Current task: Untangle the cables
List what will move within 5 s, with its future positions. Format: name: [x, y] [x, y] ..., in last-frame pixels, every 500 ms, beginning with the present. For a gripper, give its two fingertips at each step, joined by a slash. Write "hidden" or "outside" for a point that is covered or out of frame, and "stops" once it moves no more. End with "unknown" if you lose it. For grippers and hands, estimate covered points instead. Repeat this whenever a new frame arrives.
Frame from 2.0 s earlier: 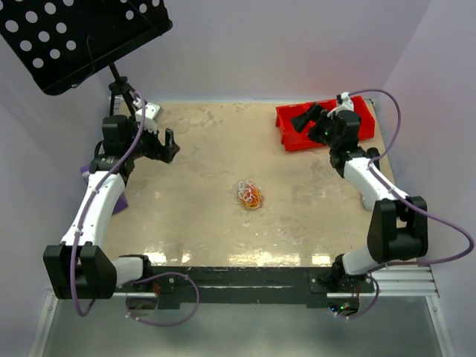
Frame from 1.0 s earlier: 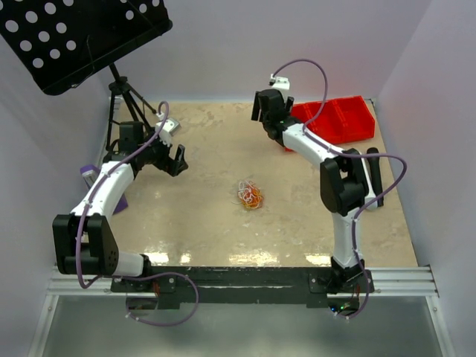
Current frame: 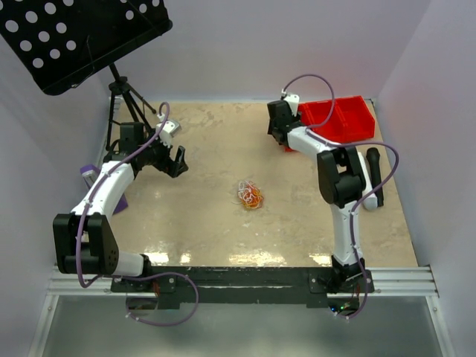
red three-compartment bin: [325, 123] [322, 135] [287, 147] [263, 150] [251, 152] [251, 152] [251, 152] [251, 157] [249, 168] stops
black microphone: [376, 176] [382, 186] stops
white microphone: [365, 181] [364, 193] [363, 199] stops
long white cable: [247, 191] [247, 191] [247, 191] [247, 191] [247, 191] hidden hidden hidden [240, 218] [240, 218] [237, 222]
short white cable: [246, 193] [246, 193] [246, 193] [246, 193] [246, 193] hidden hidden hidden [239, 220] stops
tangled orange and yellow cables: [251, 196] [251, 196] [251, 196] [251, 196] [251, 196] [250, 202] [246, 224] [242, 225] stops
robot's left gripper: [170, 155]/[188, 168] [170, 155]/[188, 168] [169, 153]/[187, 167] [167, 158]/[185, 172] [178, 161]/[195, 172] [196, 151]/[213, 161] [201, 152]/[214, 160] [200, 162]/[207, 167] [195, 173]/[206, 181] [191, 167]/[208, 182] [195, 168]/[207, 188]
robot's right gripper: [278, 129]/[291, 131] [274, 136]/[277, 136] [222, 154]/[225, 154] [191, 161]/[207, 162] [220, 170]/[238, 170] [232, 186]/[247, 185] [222, 218]/[233, 216] [225, 215]/[240, 213] [257, 183]/[272, 186] [245, 201]/[259, 202] [233, 211]/[243, 211]

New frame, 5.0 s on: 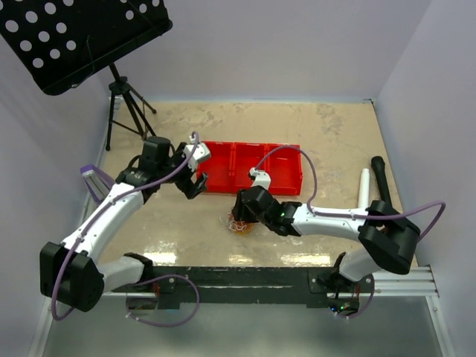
long white cable: [237, 222] [235, 227] [235, 227] [235, 227] [235, 224] [235, 215] [231, 194] [221, 180] [213, 175] stops
short white cable: [237, 223] [235, 229] [235, 229] [235, 229] [235, 229] [235, 228] [234, 224] [232, 224] [227, 235] [225, 240] [225, 240]
tangled orange and yellow cables: [240, 222] [238, 228] [237, 228] [237, 228] [237, 227] [238, 226] [237, 225] [235, 225] [229, 235] [228, 239] [228, 239]
robot's left gripper: [195, 168]/[207, 188] [219, 202]/[220, 226] [228, 202]/[227, 223] [231, 207]/[229, 221] [232, 212]/[232, 212] [228, 189]/[228, 189] [227, 163]/[227, 163] [205, 127]/[205, 127] [198, 120]/[198, 120] [206, 123]/[206, 123] [207, 122]/[207, 122]
robot's right gripper: [233, 211]/[243, 211] [232, 222]/[242, 221] [235, 223]/[240, 222] [235, 223]/[240, 222] [238, 224]/[243, 223] [240, 225]/[245, 225] [239, 226]/[245, 226] [236, 224]/[243, 224] [234, 216]/[254, 213] [231, 216]/[250, 206] [204, 210]/[219, 199]

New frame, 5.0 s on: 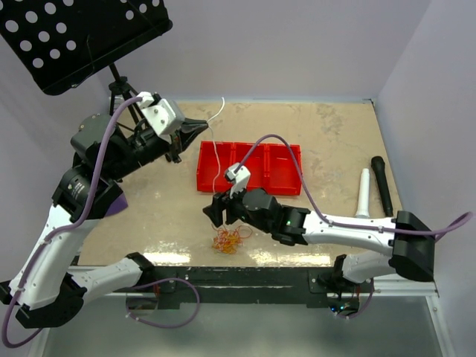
long white cable: [216, 174] [221, 182] [225, 205] [220, 196] [221, 201] [216, 196] [215, 197] [211, 187] [219, 180] [255, 161] [305, 132]
short white cable: [225, 240] [222, 228] [227, 222] [220, 211] [222, 223] [217, 214] [216, 216] [215, 207] [213, 208] hidden hidden
tangled orange and yellow cables: [228, 239] [224, 227] [228, 221] [220, 210] [223, 221] [218, 212] [218, 216] [218, 208] [214, 208] stops
robot's left gripper: [207, 122]/[207, 122] [200, 124]/[217, 146] [206, 178]/[216, 204] [207, 184]/[218, 208] [207, 178]/[218, 203] [217, 188]/[222, 200] [218, 185]/[222, 193] [218, 191]/[221, 198] [217, 191]/[221, 199] [217, 197]/[223, 209] [219, 203]/[222, 211]
robot's right gripper: [204, 210]/[218, 199] [208, 193]/[208, 193] [213, 185]/[213, 185] [212, 178]/[212, 178] [209, 182]/[209, 182] [206, 183]/[206, 183] [202, 183]/[202, 183] [196, 168]/[196, 168] [200, 157]/[200, 157] [241, 109]/[241, 109] [319, 56]/[319, 56]

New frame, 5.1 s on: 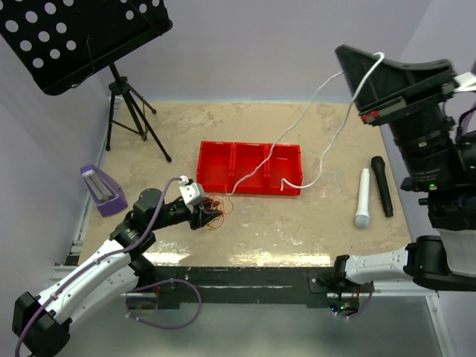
long white cable: [316, 126] [403, 129] [353, 127] [291, 125] [260, 121] [269, 115] [285, 113] [283, 122] [286, 135] [286, 152] [286, 159]
tangled orange and yellow cables: [215, 210] [248, 237] [253, 239] stops
robot's left gripper: [219, 204]/[222, 211] [219, 206]/[222, 212] [218, 195]/[225, 213] [169, 146]/[197, 162] [155, 146]/[186, 157] [161, 149]/[190, 163] [166, 152]/[194, 169] [168, 154]/[195, 171] stops
robot's right gripper: [343, 43]/[343, 43] [459, 8]/[459, 8] [320, 33]/[320, 33] [270, 43]/[270, 43] [260, 42]/[260, 42] [282, 40]/[282, 40] [290, 46]/[290, 46] [298, 49]/[298, 49] [291, 78]/[291, 78] [291, 113]/[291, 113] [289, 126]/[289, 126]

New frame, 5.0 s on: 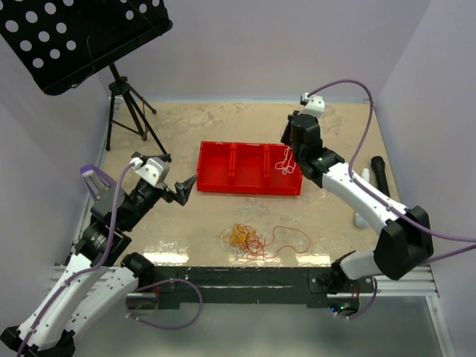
long white cable: [286, 159] [283, 168] [283, 171] [283, 171] [283, 167] stops
robot's left gripper: [171, 155]/[197, 174] [170, 155]/[197, 174] [171, 155]/[197, 174] [171, 155]/[197, 174] [172, 155]/[198, 174] [195, 177]/[212, 200] [189, 171]/[207, 191] stops
robot's right gripper: [289, 126]/[289, 126] [287, 138]/[287, 138] [287, 153]/[287, 153] [277, 155]/[292, 158] [280, 137]/[286, 138] [238, 181]/[252, 179] [216, 233]/[226, 225] [213, 254]/[224, 244] [210, 254]/[220, 246] [215, 250]/[223, 243] [215, 247]/[221, 243]

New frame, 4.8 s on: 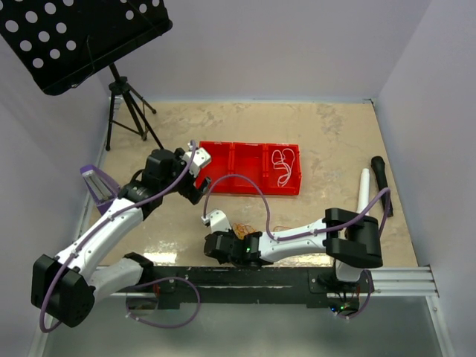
short white cable: hidden hidden [206, 231] [223, 217] [232, 205] [221, 196] [213, 186] [234, 163] [245, 164] [223, 164] [216, 161]
tangled orange and yellow cables: [256, 240] [254, 240] [207, 248] [221, 239] [226, 227] [221, 225] [218, 222] [228, 227] [240, 240] stops
robot's left gripper: [190, 170]/[208, 190] [191, 170]/[208, 189] [191, 170]/[208, 189] [187, 156]/[207, 176] [201, 185]/[211, 210] [215, 187]/[221, 215] [226, 198]/[227, 216] [225, 207]/[225, 212] [224, 199]/[225, 223] [232, 205]/[228, 232] [232, 197]/[232, 222]
robot's right gripper: [217, 250]/[225, 244] [215, 245]/[216, 244] [201, 224]/[201, 224] [214, 218]/[214, 218] [224, 193]/[224, 193] [213, 184]/[213, 184] [205, 178]/[205, 178] [227, 149]/[227, 149] [241, 136]/[241, 136] [205, 142]/[205, 142] [194, 134]/[194, 134]

